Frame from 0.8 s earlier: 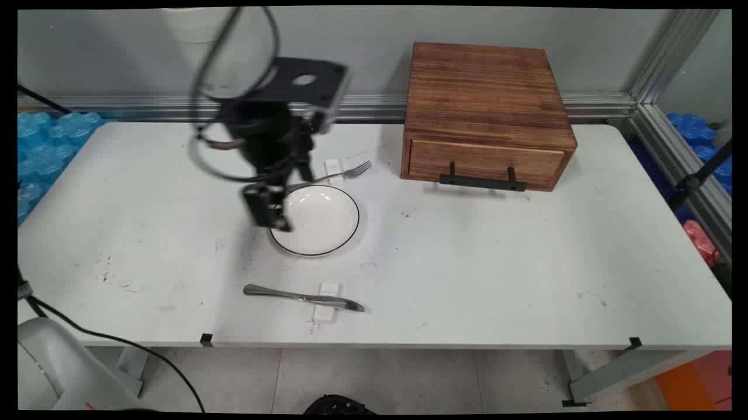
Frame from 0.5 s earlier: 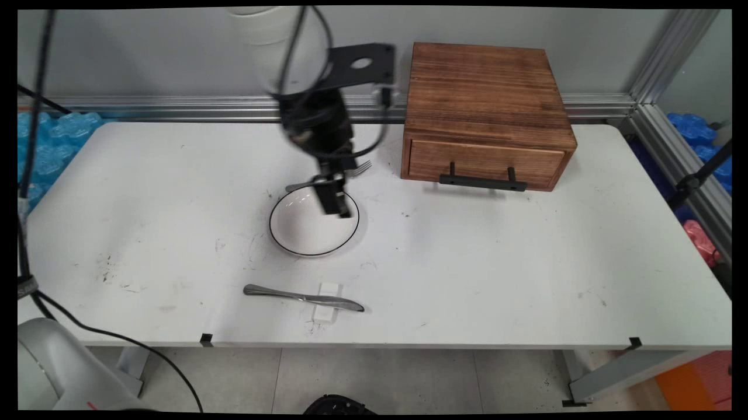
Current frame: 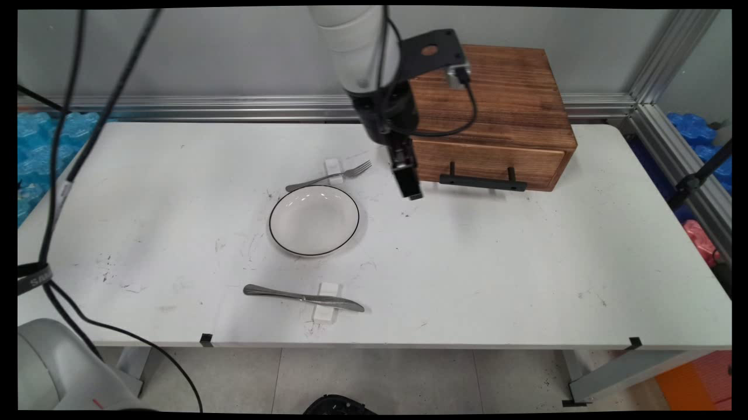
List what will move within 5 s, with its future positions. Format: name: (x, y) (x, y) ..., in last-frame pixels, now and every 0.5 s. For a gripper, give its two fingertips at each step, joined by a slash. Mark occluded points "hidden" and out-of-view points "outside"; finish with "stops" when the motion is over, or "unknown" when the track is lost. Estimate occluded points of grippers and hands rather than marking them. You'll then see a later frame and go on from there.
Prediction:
wooden drawer with black handle: (482, 123) (482, 123) (482, 123) (482, 123) (482, 123) (482, 123) (482, 128) (483, 136) (485, 149) (486, 164) (488, 178)
robot gripper: (415, 198)/(408, 167) (450, 196)/(444, 163) (470, 199)/(465, 166) (477, 206)/(474, 173) (477, 215)/(476, 179) (476, 222)/(475, 185) (475, 230)/(475, 192) (475, 242)/(474, 203) (471, 261)/(471, 220) (466, 283)/(468, 240) (461, 304)/(464, 258)

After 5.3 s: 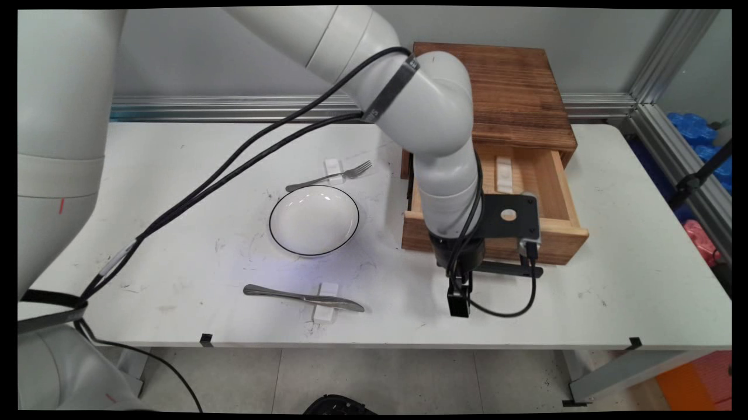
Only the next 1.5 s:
wooden drawer with black handle: (489, 186) (490, 197) (491, 209) (492, 217)
robot gripper: (458, 315)/(462, 268) (460, 336)/(464, 286) (463, 356)/(466, 303) (464, 370)/(467, 315)

